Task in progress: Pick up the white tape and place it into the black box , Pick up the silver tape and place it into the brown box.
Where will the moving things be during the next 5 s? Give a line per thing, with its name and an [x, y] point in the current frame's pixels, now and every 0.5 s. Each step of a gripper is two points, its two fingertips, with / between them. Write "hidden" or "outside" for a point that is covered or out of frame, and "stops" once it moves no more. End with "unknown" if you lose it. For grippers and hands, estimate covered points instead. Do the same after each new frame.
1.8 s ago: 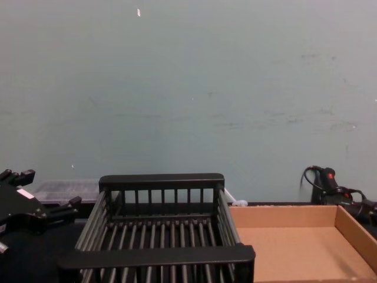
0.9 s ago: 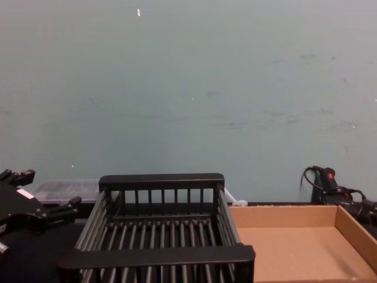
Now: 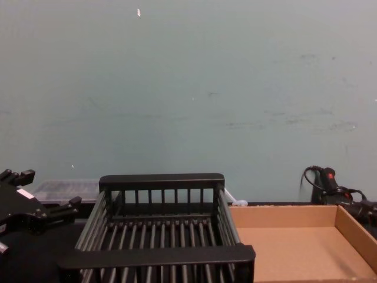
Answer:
right gripper: [363, 205]/[376, 195] [373, 196]/[376, 189] outside outside outside outside outside outside outside outside outside

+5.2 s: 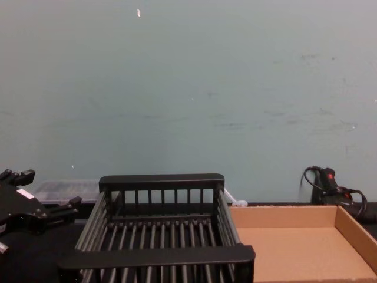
silver tape roll: hidden hidden hidden hidden hidden hidden hidden [346, 239] [343, 248] [342, 262] [343, 262]
right gripper: outside outside outside outside outside outside outside [350, 227]/[357, 222] [346, 227]/[357, 221] [340, 228]/[364, 218] [334, 230]/[371, 217]

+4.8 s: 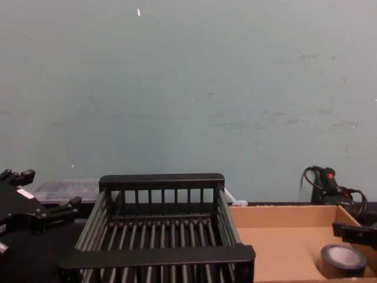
right gripper: [335, 229]/[371, 217] [332, 231]/[372, 216] [337, 226]/[376, 212] [341, 255]/[376, 242] [343, 273]/[376, 259] outside outside outside outside outside outside

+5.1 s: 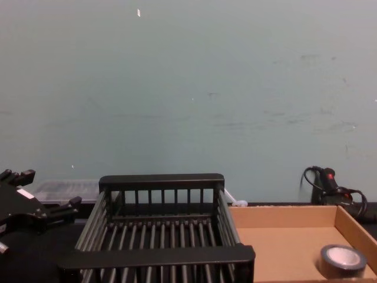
white tape roll: hidden hidden hidden hidden hidden hidden [325, 282] [345, 260] [331, 235] [292, 215] [247, 204]
right gripper: outside outside outside outside outside outside [348, 280]/[353, 277] [360, 245]/[365, 242] [343, 217]/[347, 214] [302, 198]/[306, 195] [257, 187]/[261, 183]

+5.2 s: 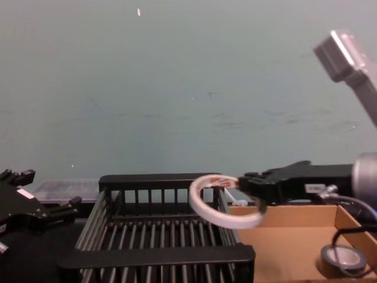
white tape roll: [227, 202] [198, 198] [199, 198] [192, 259] stops
right gripper: [239, 185]/[242, 181] [210, 181]/[214, 177] [211, 181]/[216, 177] [202, 184]/[224, 172] [198, 185]/[232, 167] [216, 175]/[255, 155] [270, 179]/[314, 159] [300, 201]/[347, 181] [302, 203]/[349, 183] [304, 205]/[351, 185] [304, 205]/[351, 185]

